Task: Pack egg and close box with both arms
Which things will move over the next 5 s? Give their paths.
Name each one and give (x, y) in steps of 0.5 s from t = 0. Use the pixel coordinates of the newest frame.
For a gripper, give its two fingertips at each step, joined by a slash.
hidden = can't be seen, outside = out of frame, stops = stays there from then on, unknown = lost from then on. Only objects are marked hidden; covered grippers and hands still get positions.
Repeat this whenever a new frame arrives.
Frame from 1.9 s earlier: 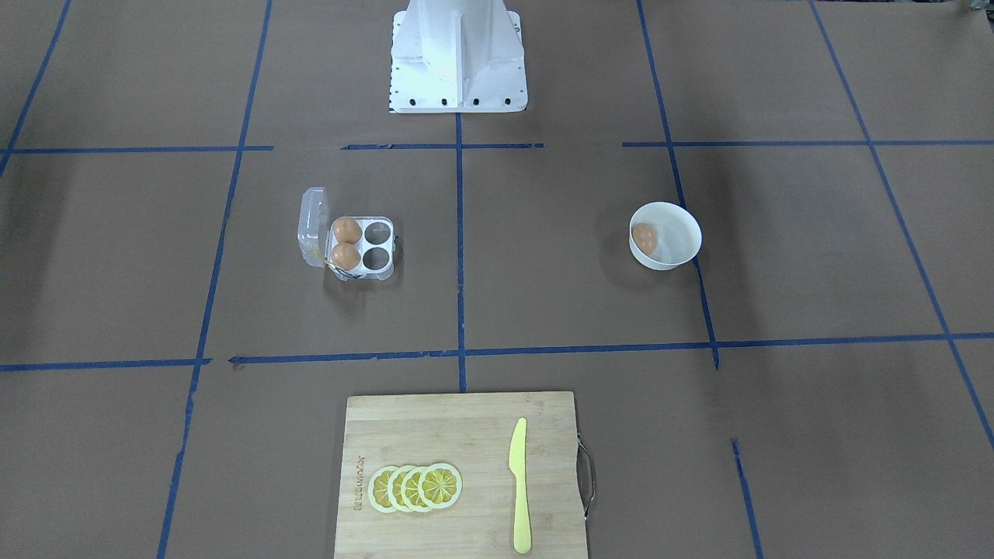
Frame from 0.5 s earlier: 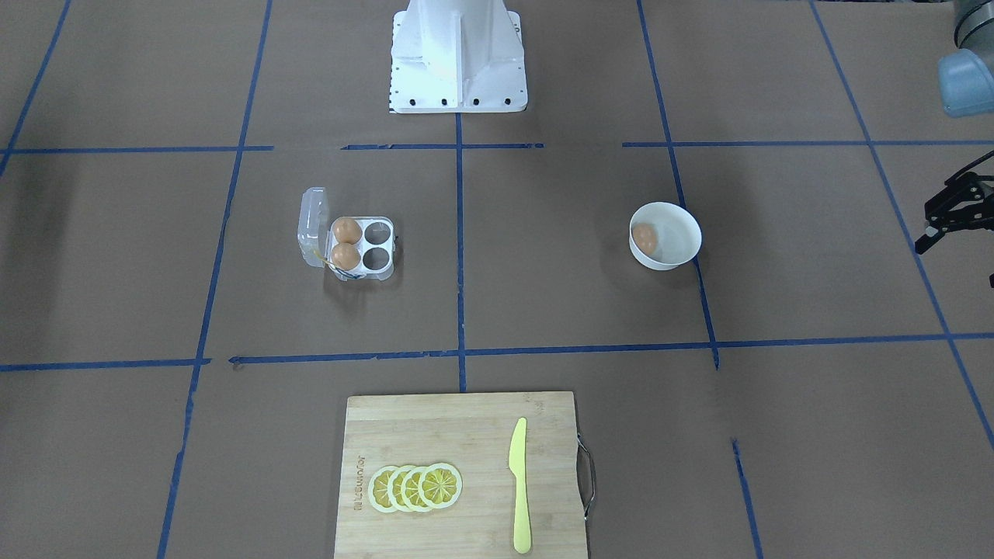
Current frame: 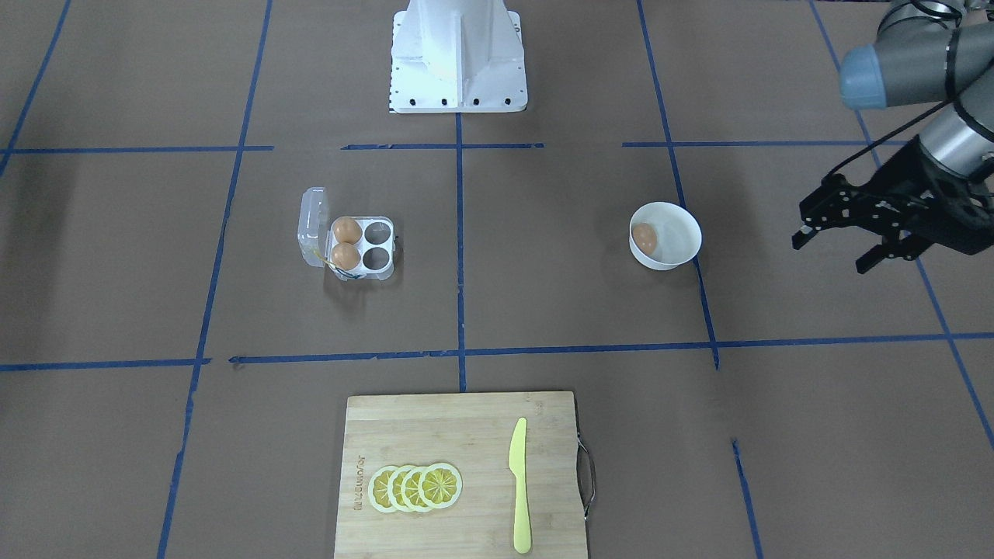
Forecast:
brown egg: (645, 238) (645, 238) (645, 238) (645, 238) (645, 238) (646, 239) (648, 239) (651, 238) (654, 237) (659, 231) (665, 226)
robot's left gripper: (856, 269)/(797, 246) (769, 230)/(717, 225) (711, 216)/(667, 219) (695, 223)/(654, 225) (688, 232)/(648, 235) (683, 236)/(643, 239) (673, 232)/(635, 235) (672, 235)/(635, 237) (670, 236)/(637, 238) (667, 236)/(638, 238) (671, 232)/(647, 234)

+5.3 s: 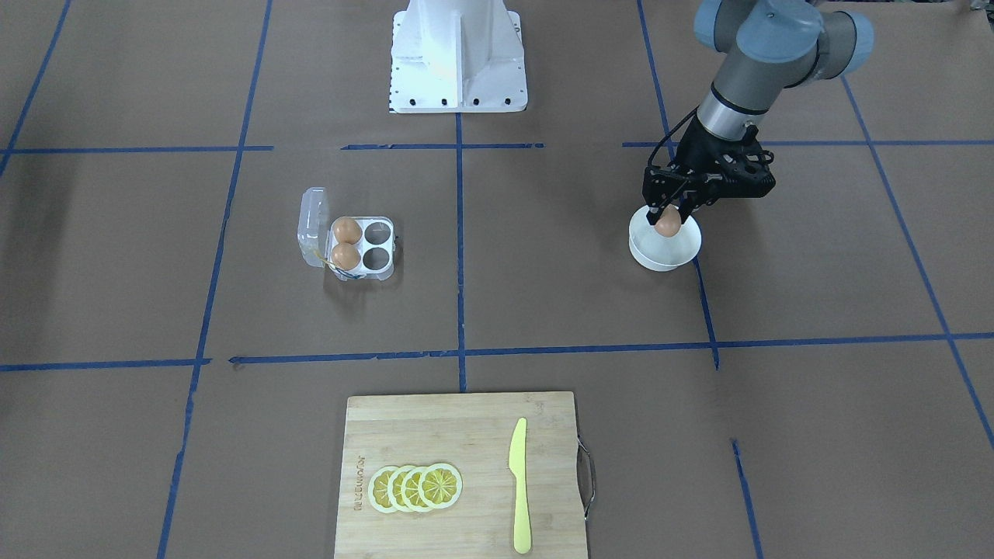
brown egg: (668, 222) (569, 228) (470, 234) (371, 241) stops
robot's left gripper: (675, 223)/(650, 224) (561, 236)/(534, 232) (427, 233)/(401, 221) (382, 248)/(356, 235) (380, 249)/(353, 236) (402, 255)/(351, 230) (474, 262)/(418, 240) (612, 264)/(549, 244) (733, 280)/(664, 258) (824, 290)/(751, 266) (891, 287)/(820, 269)
robot's right gripper: outside outside outside outside outside outside outside (192, 249)/(155, 251) (290, 212)/(288, 213) (381, 208)/(381, 208) (410, 212)/(398, 214)

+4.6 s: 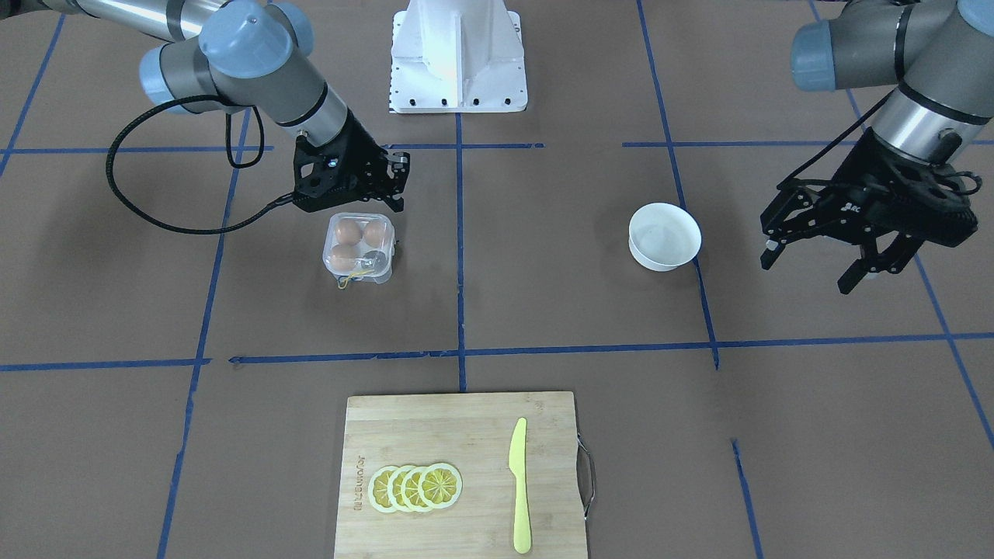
robot's left gripper: (839, 290)/(767, 267) (923, 284)/(850, 267) outside/(986, 258) outside outside outside outside stops
robot's right gripper: (399, 207)/(399, 207) (392, 223)/(365, 227) (177, 262)/(109, 272) outside outside outside outside stops

